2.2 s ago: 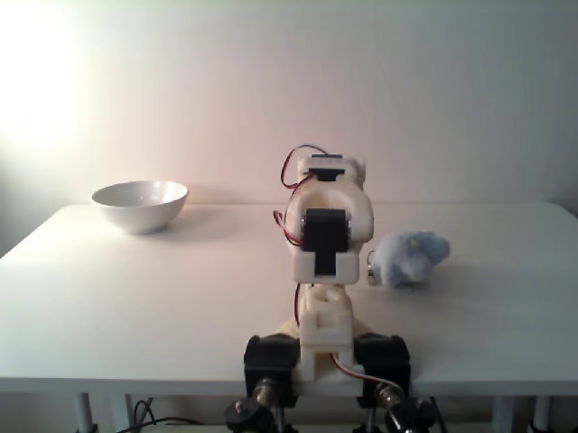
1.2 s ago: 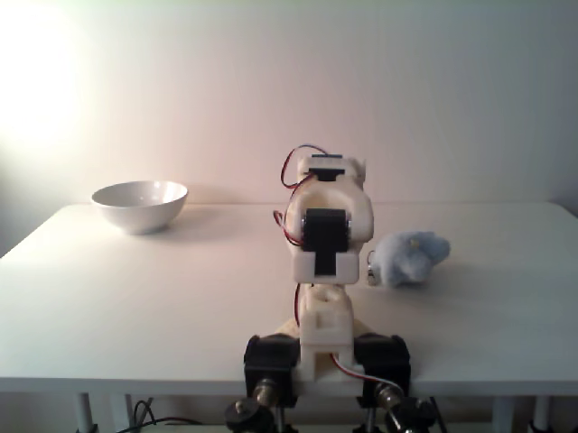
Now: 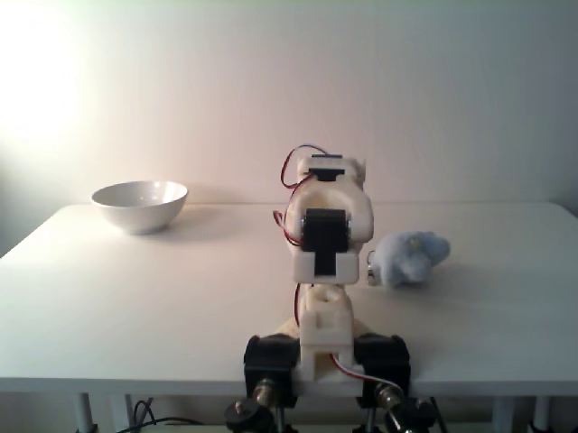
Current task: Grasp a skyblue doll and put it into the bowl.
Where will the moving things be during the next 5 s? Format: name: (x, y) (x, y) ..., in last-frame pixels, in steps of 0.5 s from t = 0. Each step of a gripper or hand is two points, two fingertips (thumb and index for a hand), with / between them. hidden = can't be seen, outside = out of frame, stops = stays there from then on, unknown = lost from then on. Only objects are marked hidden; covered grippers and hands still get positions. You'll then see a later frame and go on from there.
white robot gripper: (325, 278)/(336, 280) (312, 233)/(340, 240) (263, 143)/(343, 194) (301, 153)/(382, 196) (339, 163)/(422, 198) (362, 185)/(442, 220) (363, 214)/(437, 255) (364, 226)/(435, 264) (367, 239)/(434, 265) (370, 252)/(432, 266) (398, 250)/(425, 251)

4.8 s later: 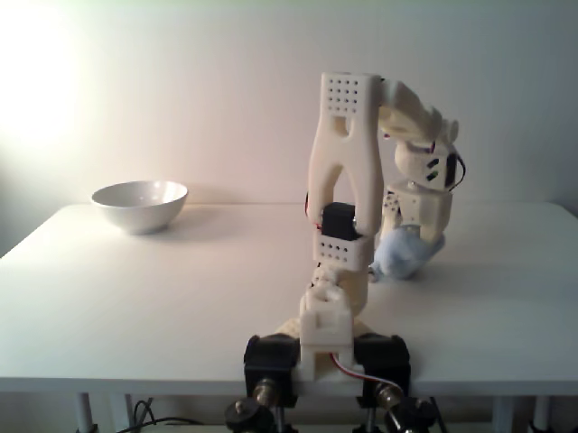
sky-blue plush doll: (406, 252) (412, 249) (427, 212) (420, 135) (369, 91) (319, 71) (239, 92) (187, 112) (135, 132) (132, 135) (129, 139)
white robot gripper: (393, 252)/(424, 253) (405, 248)/(425, 249) (418, 208)/(441, 207) (414, 131)/(434, 130) (362, 87)/(379, 86) (312, 68)/(327, 69) (231, 89)/(247, 89) (177, 109)/(191, 109) (122, 129)/(136, 128) (119, 134)/(135, 132) (117, 139)/(134, 136)
human hand: outside outside outside outside outside outside outside outside (548, 69)/(546, 78) (548, 76)/(546, 86) (548, 83)/(545, 94)

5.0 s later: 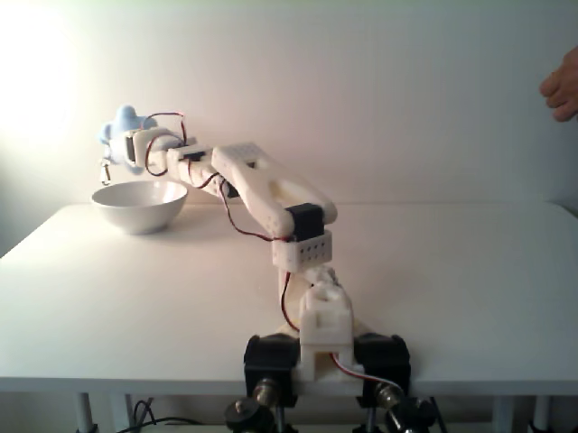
sky-blue plush doll: (129, 139) (134, 140) (141, 202) stops
white robot gripper: (117, 139)/(134, 136) (106, 145)/(149, 138) (97, 145)/(150, 138) (135, 143)/(156, 139) (161, 137)/(169, 134) (191, 119)/(198, 117) (256, 64)/(264, 64) (290, 36)/(300, 35) (310, 87)/(320, 87) (310, 181)/(320, 181) (314, 221)/(325, 222)
human hand: (548, 83)/(545, 94) (550, 85)/(547, 97) (549, 89)/(547, 102) (558, 76)/(558, 88) outside outside outside outside outside outside outside

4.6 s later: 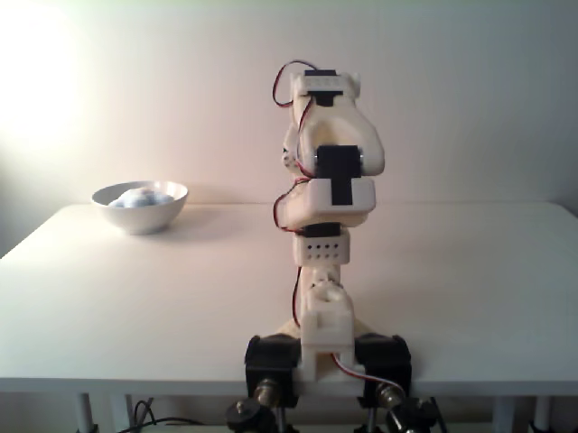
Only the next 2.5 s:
white robot gripper: (310, 199)/(321, 200) (315, 226)/(326, 228) (320, 253)/(330, 255) (322, 266)/(332, 268) stops

